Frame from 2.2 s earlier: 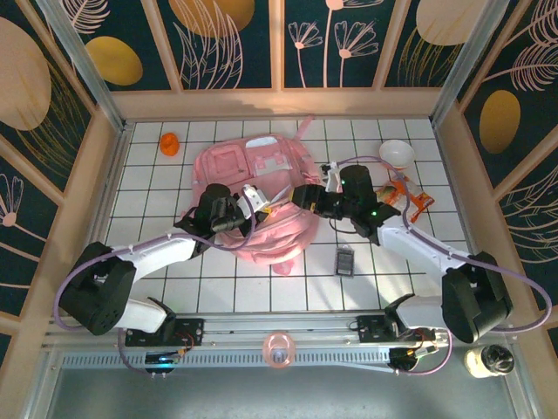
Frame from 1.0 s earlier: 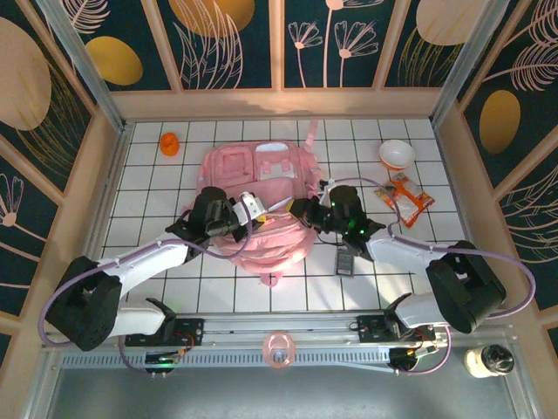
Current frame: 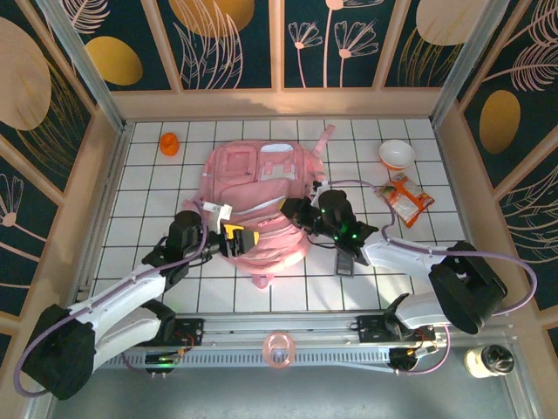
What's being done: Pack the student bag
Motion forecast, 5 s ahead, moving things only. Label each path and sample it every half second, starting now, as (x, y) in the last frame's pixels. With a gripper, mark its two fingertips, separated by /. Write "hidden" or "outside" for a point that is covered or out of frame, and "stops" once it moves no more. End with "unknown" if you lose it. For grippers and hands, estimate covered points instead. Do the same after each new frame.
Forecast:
pink backpack: (261, 206) (260, 205) (259, 204) (259, 204) (259, 204) (260, 204) (266, 204) (272, 204) (279, 203) (288, 206) (292, 201)
robot's left gripper: (244, 229)/(257, 234) (258, 225)/(267, 230) (254, 219)/(267, 225) (249, 221)/(263, 226) (261, 222)/(268, 226) (261, 220)/(262, 220) (244, 221)/(244, 221) (248, 221)/(248, 221) (233, 216)/(233, 216) (235, 211)/(236, 211) (234, 187)/(241, 190)
robot's right gripper: (280, 206)/(280, 206) (277, 204)/(277, 204) (275, 205)/(275, 205) (274, 206)/(274, 206) (274, 205)/(274, 205) (275, 204)/(275, 204) (289, 201)/(289, 201) (268, 203)/(273, 208) (286, 199)/(287, 199) (299, 200)/(299, 200) (299, 196)/(299, 196)

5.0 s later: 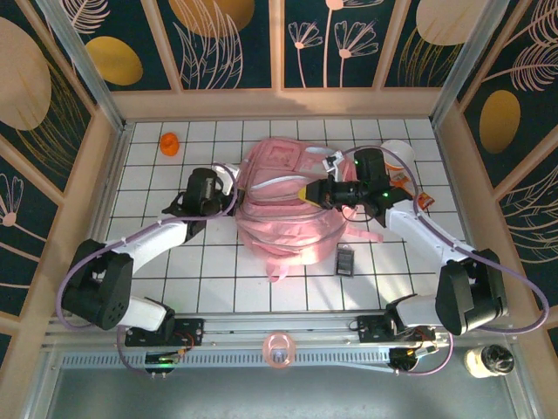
pink backpack: (292, 201) (291, 201) (286, 202) (284, 203) (271, 205) (262, 208) stops
small gray calculator: (344, 262) (344, 262) (344, 262) (344, 262) (344, 262) (344, 262) (344, 262) (342, 255) (326, 228) (286, 195) (271, 206)
robot's left gripper: (233, 187)/(241, 190) (235, 177)/(251, 197) (256, 190)/(265, 210) (250, 185)/(259, 198) (245, 192)/(245, 193) (230, 187)/(230, 187) (231, 188)/(231, 188) (231, 188)/(231, 188) (234, 189)/(234, 189) (240, 190)/(241, 190) (244, 191)/(244, 191)
robot's right gripper: (299, 196)/(299, 196) (293, 195)/(293, 196) (284, 198)/(285, 198) (284, 196)/(284, 196) (288, 187)/(295, 191) (328, 210)/(346, 217) (333, 257)/(354, 263) (340, 262)/(353, 266) (316, 223)/(330, 223) (278, 213)/(284, 198) (272, 215)/(274, 199)

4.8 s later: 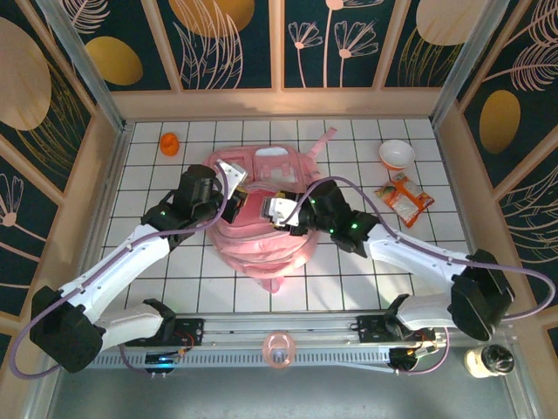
robot's left gripper: (244, 192)/(244, 192) (245, 191)/(245, 191) (246, 190)/(246, 190) (251, 201)/(251, 202) (253, 205)/(253, 205) (246, 198)/(255, 209) (221, 206)/(235, 219) (220, 217)/(228, 235) (227, 221)/(231, 234) (231, 226)/(231, 227) (231, 229)/(231, 230)
robot's right gripper: (273, 217)/(276, 201) (272, 213)/(276, 192) (271, 212)/(277, 190) (276, 201)/(287, 178) (272, 202)/(277, 185) (276, 198)/(276, 198) (281, 201)/(281, 200) (281, 203)/(282, 202) (281, 203)/(282, 202) (282, 202)/(282, 201) (280, 204)/(282, 197)

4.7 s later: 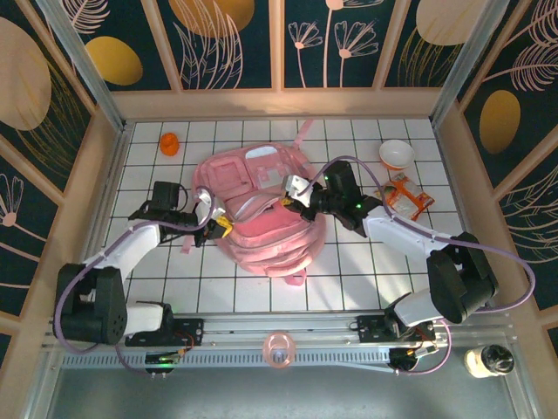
robot's left gripper: (231, 227)/(231, 227) (229, 227)/(230, 228) (229, 225)/(229, 225) (229, 225)/(229, 225) (231, 226)/(231, 226) (242, 234)/(242, 234) (254, 237)/(254, 237) (262, 227)/(271, 235) (244, 210)/(256, 235) (243, 221)/(250, 242) (251, 229)/(252, 229)
robot's right gripper: (282, 200)/(282, 199) (278, 207)/(285, 195) (277, 213)/(287, 214) (263, 223)/(272, 233) (260, 223)/(261, 224) (257, 215)/(258, 215) (256, 213)/(257, 213) (256, 214)/(257, 214) (262, 216)/(262, 217) stops

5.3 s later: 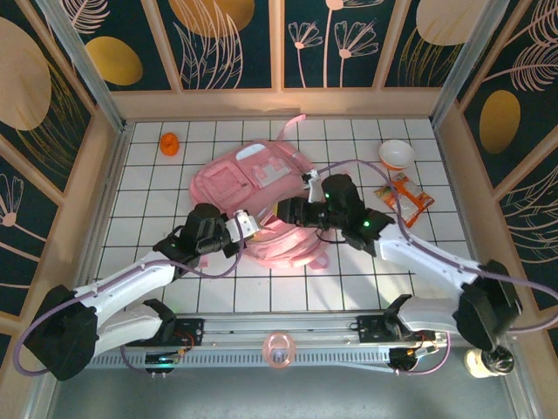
robot's left gripper: (253, 228)/(253, 228) (255, 228)/(255, 228) (256, 227)/(256, 227) (255, 225)/(255, 225) (245, 221)/(246, 222) (207, 200)/(219, 206) (209, 207)/(221, 201) (220, 219)/(229, 209) (227, 223)/(232, 215) (225, 215)/(225, 215) (228, 217)/(228, 217)
robot's right gripper: (274, 210)/(281, 211) (270, 230)/(281, 226) (264, 230)/(275, 225) (274, 225)/(274, 224) (301, 215)/(301, 215) (266, 230)/(266, 230) (247, 232)/(247, 232) (246, 234)/(246, 234) (244, 234)/(244, 234) (267, 228)/(267, 228) (283, 217)/(283, 217)

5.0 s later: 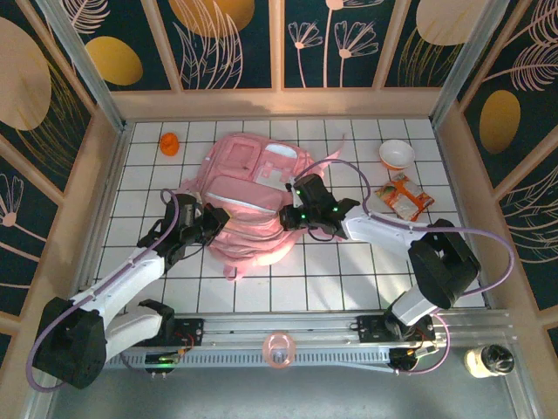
pink backpack: (257, 198) (248, 197) (248, 196) (267, 196) (285, 196) (292, 196) stops
robot's left gripper: (228, 217)/(228, 217) (224, 222)/(232, 212) (195, 178)/(210, 167) (209, 214)/(220, 207) (249, 209)/(261, 203) (183, 175)/(210, 161) (141, 215)/(173, 202) (135, 211)/(168, 200) (145, 202)/(177, 196) (143, 191)/(174, 184) (144, 191)/(175, 185)
robot's right gripper: (283, 217)/(283, 217) (290, 198)/(298, 199) (283, 178)/(294, 179) (278, 204)/(286, 206) (317, 208)/(325, 213) (362, 169)/(388, 181) (392, 190)/(421, 201) (387, 197)/(416, 205) (378, 195)/(407, 199) (375, 186)/(404, 189) (375, 186)/(404, 189)

